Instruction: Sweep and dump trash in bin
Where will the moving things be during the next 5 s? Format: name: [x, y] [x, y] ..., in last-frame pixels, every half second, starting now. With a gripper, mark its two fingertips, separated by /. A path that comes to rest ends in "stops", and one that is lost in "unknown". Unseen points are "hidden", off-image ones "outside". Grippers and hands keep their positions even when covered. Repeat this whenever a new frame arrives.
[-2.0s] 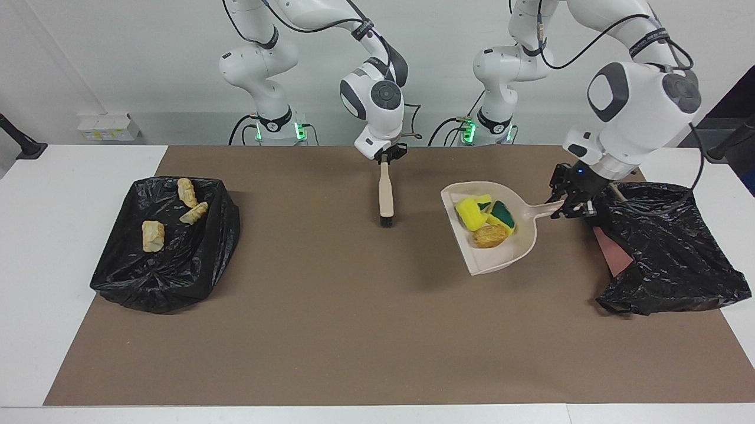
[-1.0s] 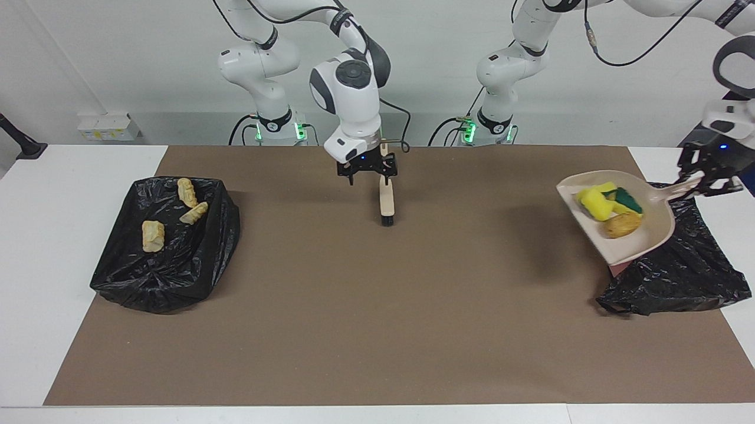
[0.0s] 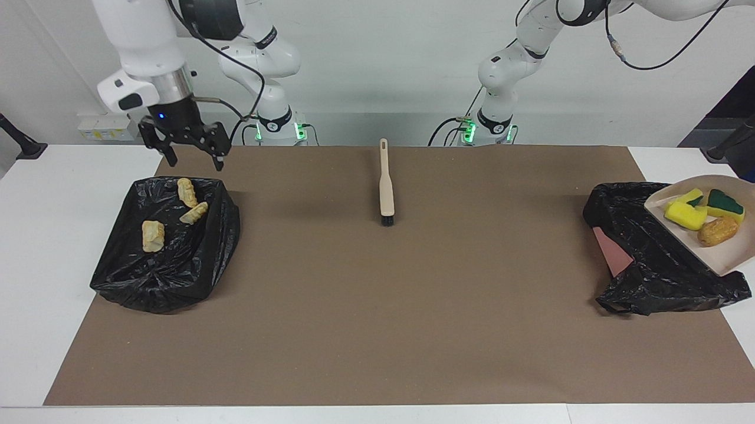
beige dustpan: [710, 223] [715, 235] [719, 234] [745, 211] [742, 203] [707, 210] [656, 219] [638, 219] [538, 220] [480, 244] [454, 261]
yellow sponge: [685, 211] [676, 222] [660, 232] [667, 233] [668, 232] [668, 232] hidden [668, 232] stops
green and yellow sponge: [724, 206] [719, 220] [699, 227] [695, 220] [687, 213] hidden hidden hidden [659, 206] stops
golden-brown bread piece: [718, 231] [680, 253] [635, 245] [634, 245] [634, 245] [634, 245] hidden hidden [634, 245] stops
robot's left gripper: outside outside outside outside outside outside [730, 165]/[740, 175] [650, 167]/[661, 176] [560, 164]/[572, 170] [491, 186]/[503, 189] [437, 216]/[449, 218]
robot's right gripper: [176, 165]/[219, 170] [168, 137]/[212, 142] [165, 137]/[208, 143] [166, 138]/[210, 143] [167, 138]/[210, 143] [173, 138]/[215, 140] [173, 138]/[215, 140] [167, 137]/[209, 141] stops

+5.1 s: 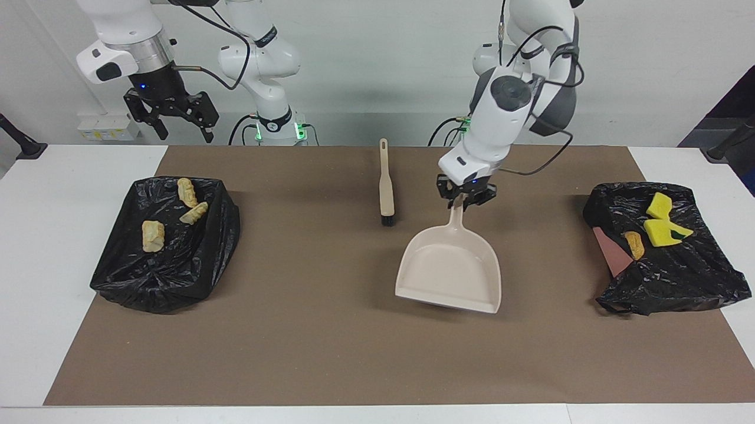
beige dustpan: [449, 265] [402, 291] stops
robot's left gripper: [423, 224]/[434, 226] [396, 238]/[407, 239] [394, 240]/[421, 242] [461, 257]/[494, 255] [522, 249]/[558, 248] [574, 210]/[611, 210] [585, 180]/[626, 179] [585, 176]/[626, 175] [581, 171]/[621, 171] [569, 160]/[612, 162] [564, 157]/[606, 159]

